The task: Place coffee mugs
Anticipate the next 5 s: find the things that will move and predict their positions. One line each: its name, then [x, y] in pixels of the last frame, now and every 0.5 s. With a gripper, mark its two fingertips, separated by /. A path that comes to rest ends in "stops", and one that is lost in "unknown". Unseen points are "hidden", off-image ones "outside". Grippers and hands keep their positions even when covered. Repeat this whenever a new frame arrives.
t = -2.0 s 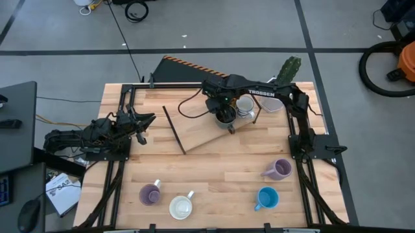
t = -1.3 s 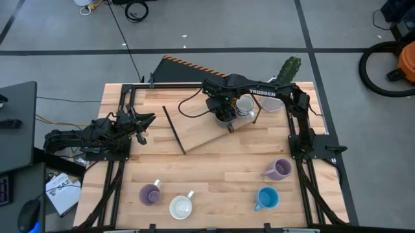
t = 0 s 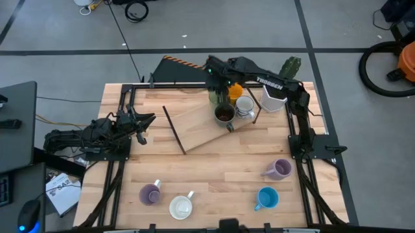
robot's right gripper: [217, 91]/[217, 85] [218, 88]/[220, 83] [218, 92]/[219, 87] [217, 91]/[217, 89] [214, 92]/[214, 91] [215, 90]/[215, 88] [216, 91]/[216, 89] [212, 95]/[212, 93] [210, 102]/[210, 100] [215, 97]/[216, 94] [218, 103]/[219, 101]

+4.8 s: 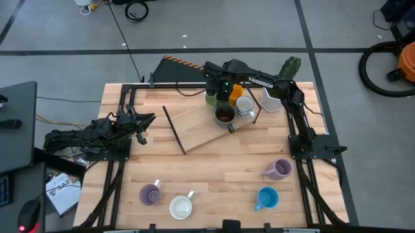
robot's right gripper: [220, 100]/[220, 98] [216, 103]/[216, 101] [216, 105]/[216, 103] [219, 144]/[219, 142] [235, 175]/[236, 172] [262, 165]/[265, 162] [271, 168]/[278, 164] [271, 168]/[274, 166] [254, 164]/[254, 163] [227, 159]/[227, 158] [207, 145]/[207, 145]

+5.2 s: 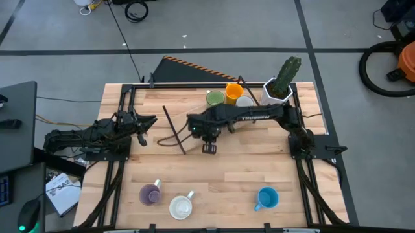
robot's left gripper: [156, 116]/[157, 119] [156, 116]/[157, 119] [156, 116]/[157, 119] [156, 116]/[157, 119] [157, 117]/[158, 120] [158, 132]/[157, 135] [152, 134]/[150, 137] [157, 141]/[156, 144] [169, 165]/[168, 169] [173, 199]/[171, 203] [173, 207]/[170, 211]
robot's right gripper: [206, 139]/[206, 138] [207, 135]/[207, 134] [206, 134]/[206, 132] [203, 131]/[204, 129] [215, 138]/[215, 135] [220, 152]/[220, 149] [221, 170]/[221, 167] [223, 151]/[223, 149] [229, 133]/[230, 130] stops

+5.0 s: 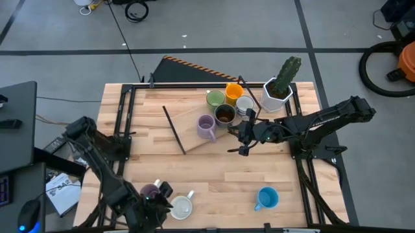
white and teal mug: [182, 206] [182, 206] [183, 206] [193, 181] [199, 149] [197, 112] [192, 97] [193, 102] [195, 105] stops
robot's left gripper: [173, 207]/[170, 211] [174, 213]/[167, 220] [178, 209]/[173, 213] [185, 201]/[184, 202] [194, 153]/[193, 154] [196, 120]/[195, 122] [188, 101]/[188, 103] [191, 111]/[190, 113] [193, 113]/[193, 114] [196, 114]/[195, 116] [198, 114]/[198, 116]

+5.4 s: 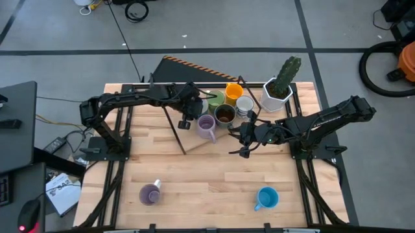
purple mug with white handle: [150, 194] [150, 194] [150, 194] [150, 194] [150, 194] [154, 192] [176, 178] [184, 140] [183, 121] [182, 118] [181, 116]
robot's left gripper: [199, 111]/[198, 116] [193, 113]/[192, 119] [170, 162]/[169, 169] [149, 198]/[148, 206] [146, 200]/[142, 207] [150, 203]/[148, 205] [170, 193]/[170, 194] [181, 150]/[180, 151] [182, 129]/[181, 130] [180, 125]/[180, 126] [180, 123]/[180, 124]

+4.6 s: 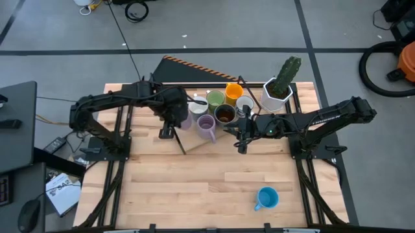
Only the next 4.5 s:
robot's left gripper: [180, 125]/[180, 126] [181, 122]/[181, 123] [182, 120]/[182, 121] [182, 124]/[182, 125] [183, 124]/[183, 125] [182, 122]/[182, 124] [183, 123]/[183, 125] [183, 113]/[183, 120] [196, 132]/[194, 139] [195, 139]/[193, 146]
robot's right gripper: [223, 129]/[223, 127] [223, 130]/[224, 127] [223, 130]/[224, 127] [223, 131]/[223, 128] [223, 131]/[223, 128] [223, 131]/[223, 128] [223, 131]/[223, 128] [223, 131]/[224, 128] [237, 163]/[237, 160] [253, 187]/[253, 185]

